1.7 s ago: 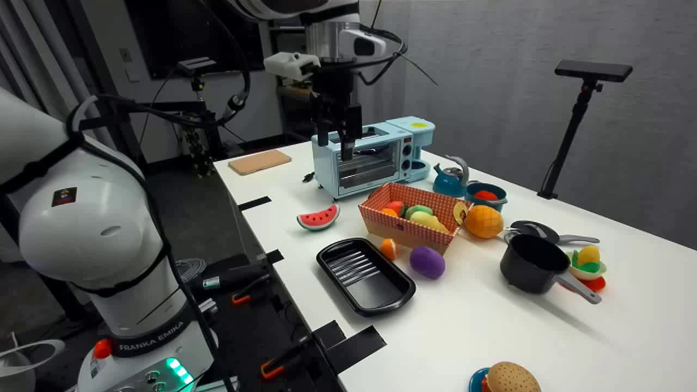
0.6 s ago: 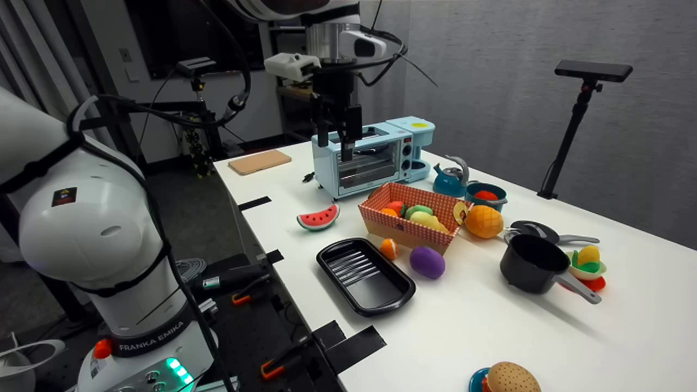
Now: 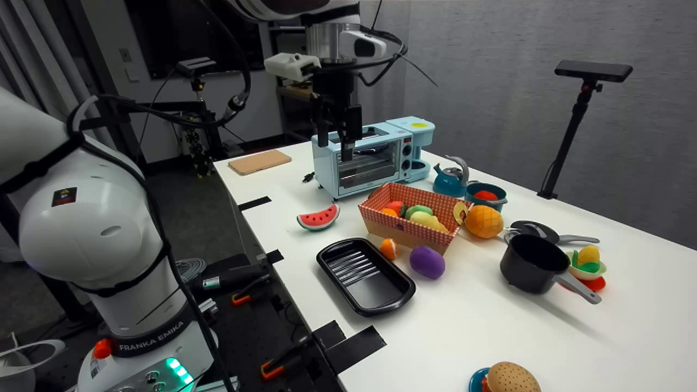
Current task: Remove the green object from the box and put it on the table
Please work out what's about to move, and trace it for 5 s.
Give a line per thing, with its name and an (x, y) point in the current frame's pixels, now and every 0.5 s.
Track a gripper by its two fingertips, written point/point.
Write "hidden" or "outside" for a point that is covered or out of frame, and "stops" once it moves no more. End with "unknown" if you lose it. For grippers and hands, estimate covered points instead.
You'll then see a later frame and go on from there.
gripper: (347, 160)/(325, 147) (347, 160)/(325, 147) (356, 157)/(334, 144) (402, 156)/(378, 143) (455, 169)/(428, 156) (471, 187)/(443, 175) (461, 195)/(435, 186) (460, 199)/(434, 191) (453, 203)/(428, 195) (444, 202)/(419, 195) (442, 208)/(416, 200)

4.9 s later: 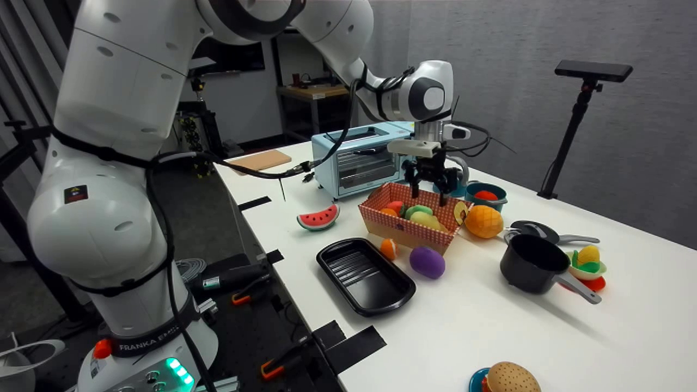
gripper: (442, 205)/(417, 198) (442, 211)/(415, 205) (436, 208)/(409, 204) (441, 209)/(414, 205) (443, 213)/(416, 210) (445, 213)/(418, 210) (446, 213)/(419, 211) (446, 213)/(419, 211) (446, 213)/(419, 211) (445, 213)/(419, 211) (439, 216)/(426, 215)

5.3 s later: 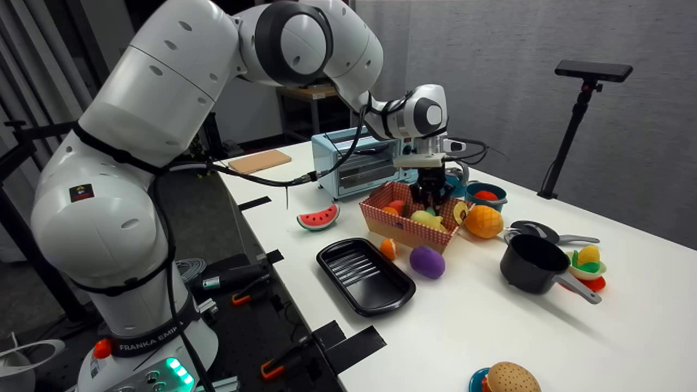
green toy pear: (427, 216) (430, 206) (438, 200) (447, 194) (455, 187) (465, 194) (475, 200) (484, 208) (477, 244) (472, 267) (472, 266)
gripper: (436, 216)/(431, 216) (439, 206)/(435, 205) (447, 184)/(443, 184) (454, 181)/(450, 180) (465, 186)/(461, 185) (474, 191)/(470, 189) (492, 199)/(487, 196) (507, 204)/(483, 191) (502, 207)/(469, 189) (474, 206)/(444, 187) (467, 207)/(438, 188)

